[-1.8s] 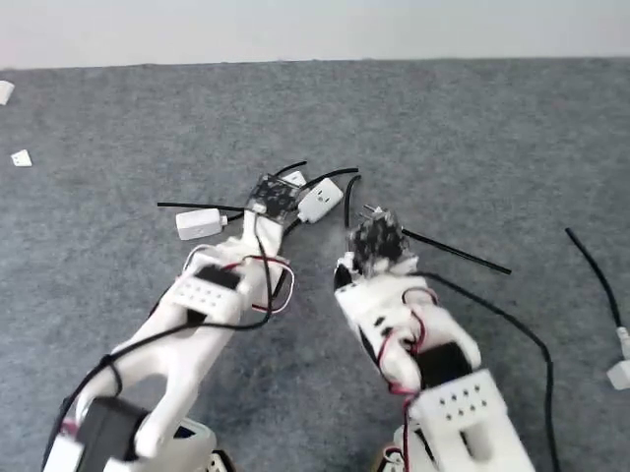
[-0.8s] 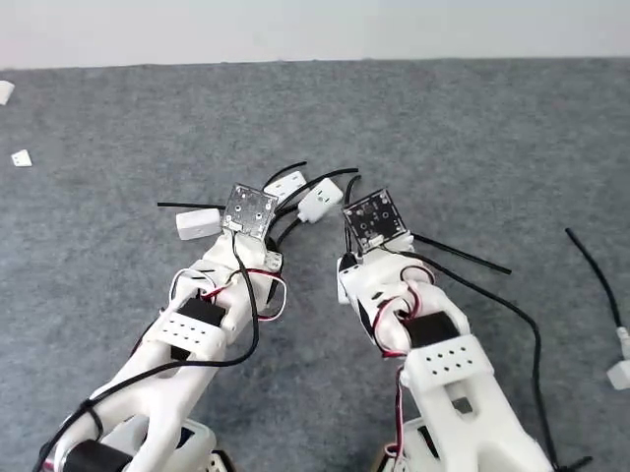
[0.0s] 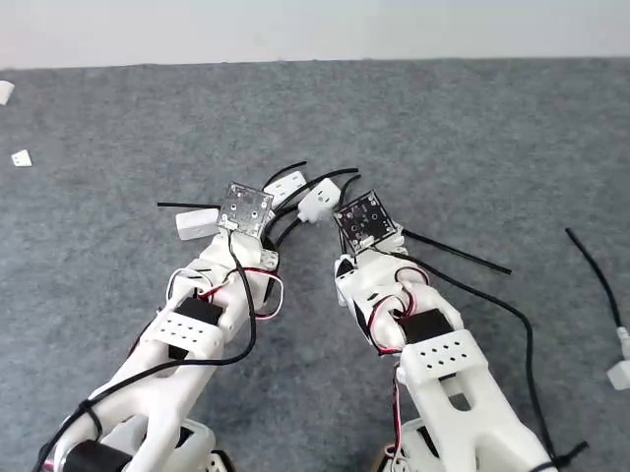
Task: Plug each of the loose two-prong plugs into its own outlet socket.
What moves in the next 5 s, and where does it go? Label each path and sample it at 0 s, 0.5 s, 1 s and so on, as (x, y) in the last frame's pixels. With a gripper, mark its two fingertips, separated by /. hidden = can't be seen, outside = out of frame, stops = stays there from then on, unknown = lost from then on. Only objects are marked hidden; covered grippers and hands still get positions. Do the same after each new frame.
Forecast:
white socket and plug joined pair: (355, 269) (354, 269) (353, 269) (352, 268) (351, 267) (373, 262) (394, 256) (415, 251) (574, 333) (594, 335) (579, 318)
right gripper: (363, 253)/(342, 260) (362, 255)/(341, 263) (362, 258)/(341, 266) (362, 261)/(341, 270) (362, 264)/(342, 273) (381, 258)/(360, 266) (400, 252)/(378, 260) (419, 247)/(397, 253) (585, 334)/(564, 325) (591, 329)/(559, 315) (557, 300)/(512, 285)

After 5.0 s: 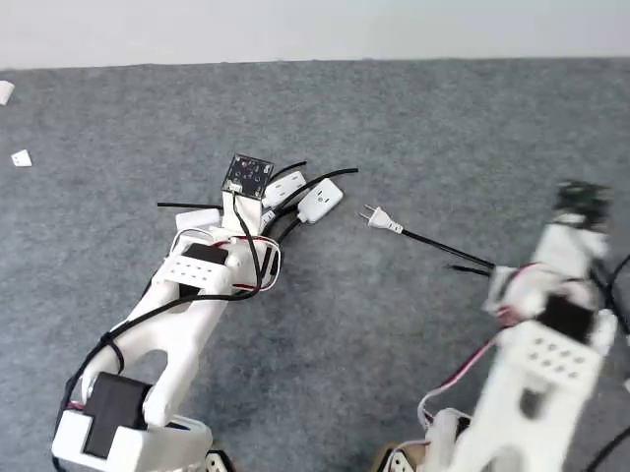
white outlet socket with black cord: (302, 219) (302, 219) (302, 219) (297, 223) (299, 270) (282, 307) (282, 307) (282, 307) (282, 307) hidden (264, 280)
left gripper: (243, 254)/(270, 260) (256, 253)/(285, 265) (262, 243)/(289, 255) (268, 248)/(277, 253) (269, 282)/(278, 287) (242, 285)/(274, 286) (245, 311)/(270, 321) (262, 301)/(281, 317) (292, 305)/(303, 321) (301, 291)/(311, 303) (270, 254)/(282, 263)
right gripper: (557, 300)/(512, 285) (493, 293)/(451, 285) (494, 293)/(453, 284) (489, 292)/(449, 283) stops

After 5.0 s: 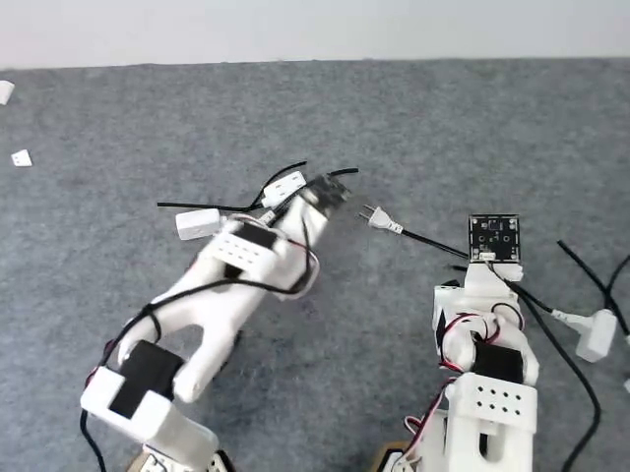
white outlet socket with black cord: (264, 280) (217, 243) (211, 217) (205, 219) (205, 219) (205, 219) (206, 219) (213, 221) (236, 255) (265, 310) (272, 328)
white outlet socket with black cord: (222, 213) (211, 199) (201, 186) stops
white outlet socket with black cord: (263, 199) (257, 189) (251, 179) stops
white two-prong plug with curved cord: (286, 203) (279, 195) (273, 187) stops
white two-prong plug with bent cord: hidden (243, 226) (231, 216) stops
left gripper: (270, 254)/(282, 263) (226, 221)/(239, 227) (190, 204)/(202, 206) (177, 197)/(195, 200) (181, 198)/(209, 201) (185, 199)/(222, 203) (191, 201)/(234, 207) (203, 199)/(238, 205) (227, 222)/(255, 227) (258, 273)/(285, 276) (257, 288)/(293, 290)
right gripper: (488, 293)/(450, 282) (488, 293)/(450, 282) (483, 295)/(445, 286) (483, 295)/(445, 286) (480, 295)/(442, 288) (477, 296)/(438, 289) stops

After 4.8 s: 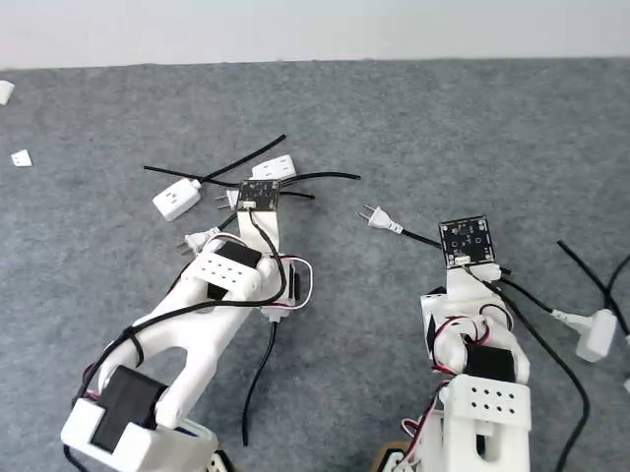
left gripper: (263, 289)/(291, 291) (249, 287)/(296, 289) (222, 283)/(281, 278) (163, 272)/(204, 240) (168, 269)/(212, 236) (172, 268)/(217, 236) stops
right gripper: (474, 296)/(436, 290) (476, 297)/(437, 291) (475, 293)/(437, 290) (472, 275)/(435, 282) (488, 261)/(455, 273) (495, 253)/(472, 266) (496, 249)/(483, 262) (504, 246)/(490, 259) (516, 247)/(500, 264) (517, 256)/(505, 275) (515, 250)/(506, 270)

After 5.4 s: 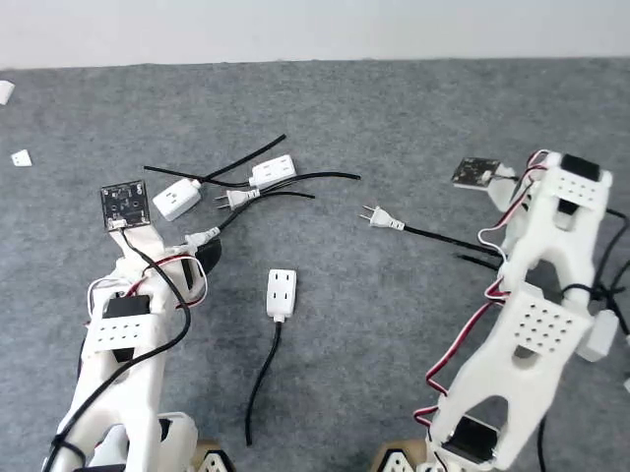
white two-prong plug with straight cord: (423, 233) (423, 231) (417, 222) (478, 217) hidden hidden hidden hidden hidden hidden (497, 307)
right gripper: (512, 247)/(505, 268) (507, 248)/(504, 260) (502, 237)/(498, 246) (522, 208)/(516, 215) (531, 282)/(523, 289) (520, 323)/(511, 329) (509, 296)/(500, 301) (499, 269)/(490, 274) (481, 261)/(471, 266) (470, 269)/(456, 276) (503, 295)/(482, 308)

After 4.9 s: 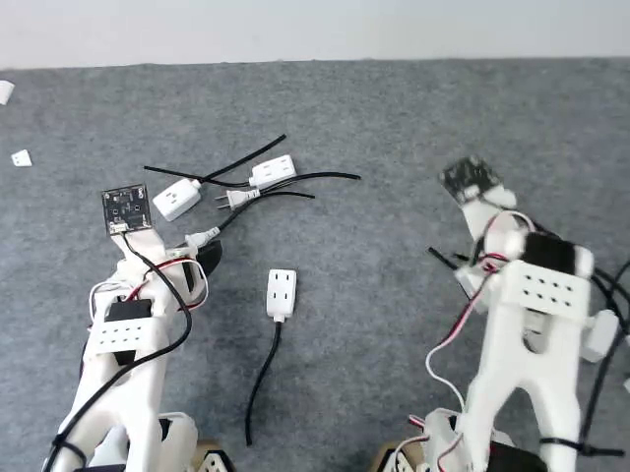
white two-prong plug with straight cord: (497, 307) (499, 307) (500, 307) (500, 306) (501, 306) (501, 305) (499, 306) (483, 291) (434, 259) (311, 207) (276, 218)
left gripper: (176, 272)/(220, 243) (176, 272)/(220, 243) (176, 272)/(220, 243) (176, 272)/(220, 242) (176, 271)/(219, 240) (176, 271)/(219, 240) (176, 271)/(219, 240) (175, 271)/(221, 246) (173, 270)/(218, 257) (178, 271)/(203, 272) (193, 291)/(210, 300)
right gripper: (499, 290)/(478, 303) (520, 313)/(498, 328) (534, 329)/(513, 346) (532, 327)/(513, 344) (531, 324)/(513, 341) (528, 325)/(513, 339) (525, 325)/(512, 337) (505, 308)/(492, 319) (451, 271)/(436, 281) (328, 221)/(311, 231) (293, 229)/(277, 241)

